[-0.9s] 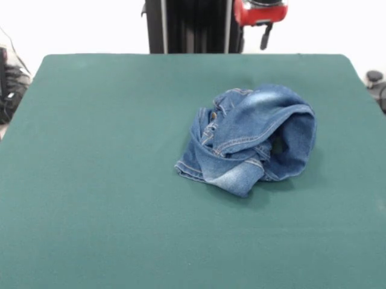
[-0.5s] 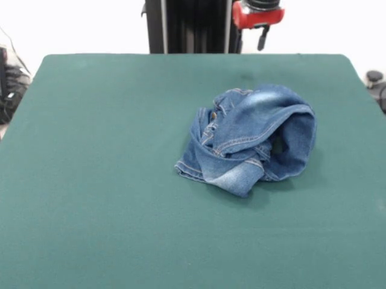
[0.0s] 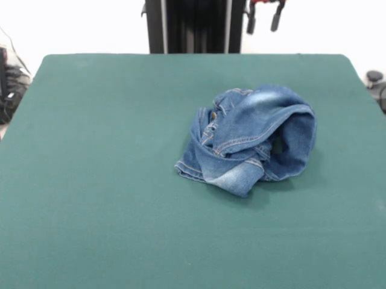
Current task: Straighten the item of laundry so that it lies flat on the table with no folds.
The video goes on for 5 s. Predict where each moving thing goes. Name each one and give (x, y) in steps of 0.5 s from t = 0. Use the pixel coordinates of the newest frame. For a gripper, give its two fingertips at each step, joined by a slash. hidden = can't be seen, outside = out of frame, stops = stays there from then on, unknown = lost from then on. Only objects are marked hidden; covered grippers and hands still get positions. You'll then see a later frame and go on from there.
red and black robot gripper: (250, 34)/(273, 31) (261, 10)/(288, 8) (281, 7)/(310, 5) (291, 39)/(320, 37) (282, 67)/(308, 63) (278, 87)/(301, 83) (276, 96)/(297, 92) (278, 103)/(298, 99) (276, 112)/(296, 107) (274, 122)/(294, 115) (284, 128)/(300, 120)

